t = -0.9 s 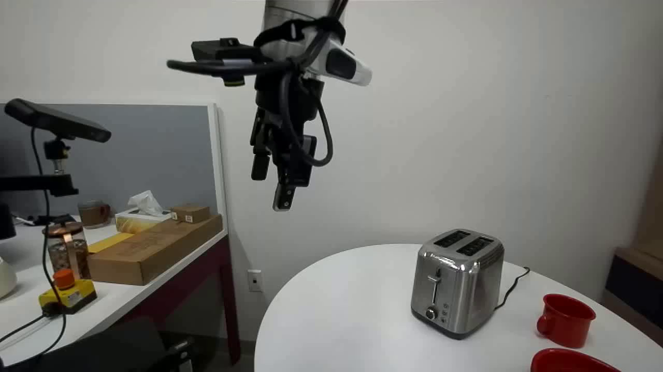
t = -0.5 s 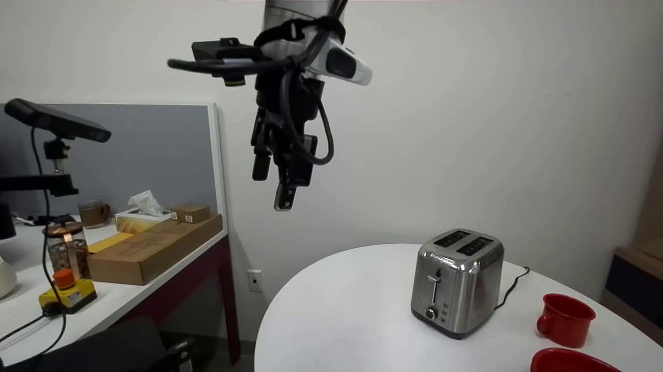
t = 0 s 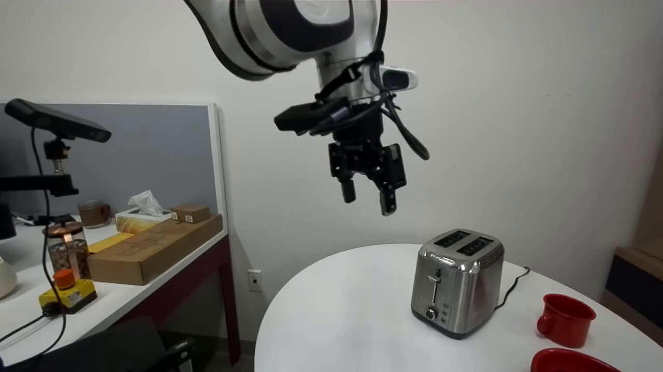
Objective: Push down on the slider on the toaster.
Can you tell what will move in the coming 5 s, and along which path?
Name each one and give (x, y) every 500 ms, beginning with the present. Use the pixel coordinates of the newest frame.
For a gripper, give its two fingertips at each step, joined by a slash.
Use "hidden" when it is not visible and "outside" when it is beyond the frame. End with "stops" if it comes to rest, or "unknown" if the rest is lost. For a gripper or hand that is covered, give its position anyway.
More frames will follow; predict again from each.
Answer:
silver toaster slider lever: (433, 278) (433, 278) (433, 278) (433, 278) (433, 280) (433, 282) (433, 289) (432, 299) stops
gripper: (390, 213)/(355, 203) (446, 227)/(413, 221) (437, 243)/(425, 239) (432, 248)/(431, 248) (433, 264)/(432, 264) (437, 278)/(437, 278) (437, 286)/(436, 285) (435, 296)/(434, 295) (435, 298)/(434, 298) (445, 308)/(445, 308) (448, 328)/(437, 324)

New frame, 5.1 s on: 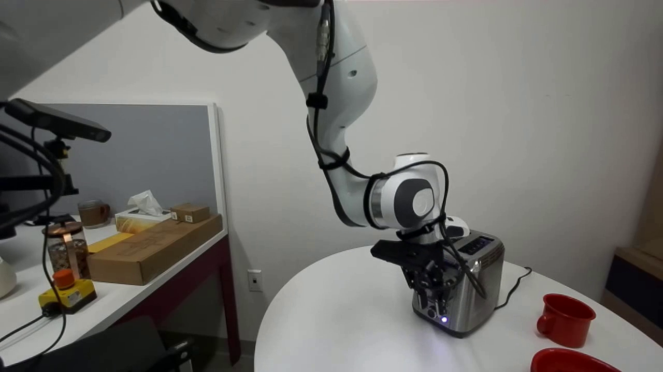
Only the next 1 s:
gripper: (441, 316)/(426, 309) (400, 255)/(373, 240) (371, 199)/(338, 187)

